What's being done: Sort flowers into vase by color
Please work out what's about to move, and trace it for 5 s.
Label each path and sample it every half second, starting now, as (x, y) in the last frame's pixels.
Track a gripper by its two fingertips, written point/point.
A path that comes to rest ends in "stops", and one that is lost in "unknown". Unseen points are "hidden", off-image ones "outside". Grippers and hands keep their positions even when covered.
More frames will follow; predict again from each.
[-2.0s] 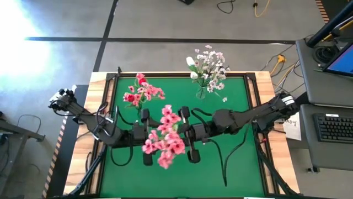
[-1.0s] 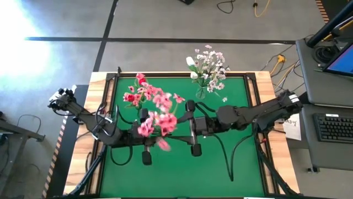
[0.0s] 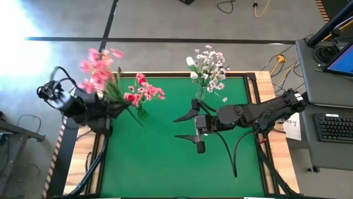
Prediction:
pink flower bunch with green stem: (106, 80) (84, 55) (93, 60) (101, 67) (105, 73) (109, 79) (111, 80) (112, 79) (115, 80) (118, 82) (120, 85)
robot's left gripper: (131, 102)/(131, 102) (111, 79)/(111, 79) (116, 80)/(116, 80) (123, 86)/(123, 86) (128, 89)/(128, 89) (129, 90)/(129, 90) (127, 88)/(127, 88) (129, 87)/(129, 87) (132, 89)/(132, 89) (133, 90)/(133, 90) (132, 89)/(136, 93)

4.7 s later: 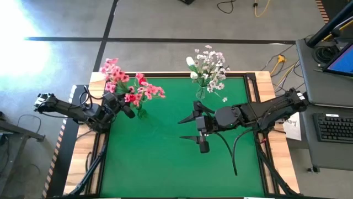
pink flower bunch with green stem: (119, 83) (121, 87) (124, 92) (125, 94) stops
robot's left gripper: (132, 90)/(134, 91) (131, 90)/(137, 95) (130, 93)/(137, 100) (125, 98)/(131, 104) (121, 101)/(126, 108) (117, 114)/(120, 121) (114, 113)/(114, 121) (113, 110)/(112, 118) (115, 106)/(115, 115) (116, 104)/(117, 111) (117, 105)/(118, 111)
robot's right gripper: (180, 137)/(179, 124) (181, 137)/(179, 124) (181, 137)/(179, 124) (181, 137)/(179, 124) (181, 137)/(179, 124) (181, 137)/(180, 124) (189, 135)/(187, 122) (211, 122)/(209, 109) (226, 113)/(225, 101) (234, 112)/(233, 101) (242, 111)/(241, 101)

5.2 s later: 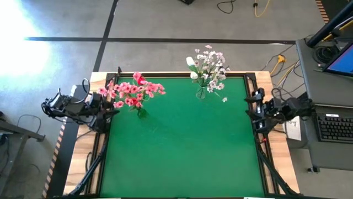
robot's left gripper: (118, 105)/(119, 111) (120, 107)/(121, 113) (128, 113)/(129, 119) (132, 122)/(129, 130) (136, 126)/(134, 134) stops
robot's right gripper: (238, 113)/(237, 103) (229, 119)/(230, 110) (230, 118)/(230, 108) (228, 119)/(228, 109) (227, 120)/(228, 110) stops

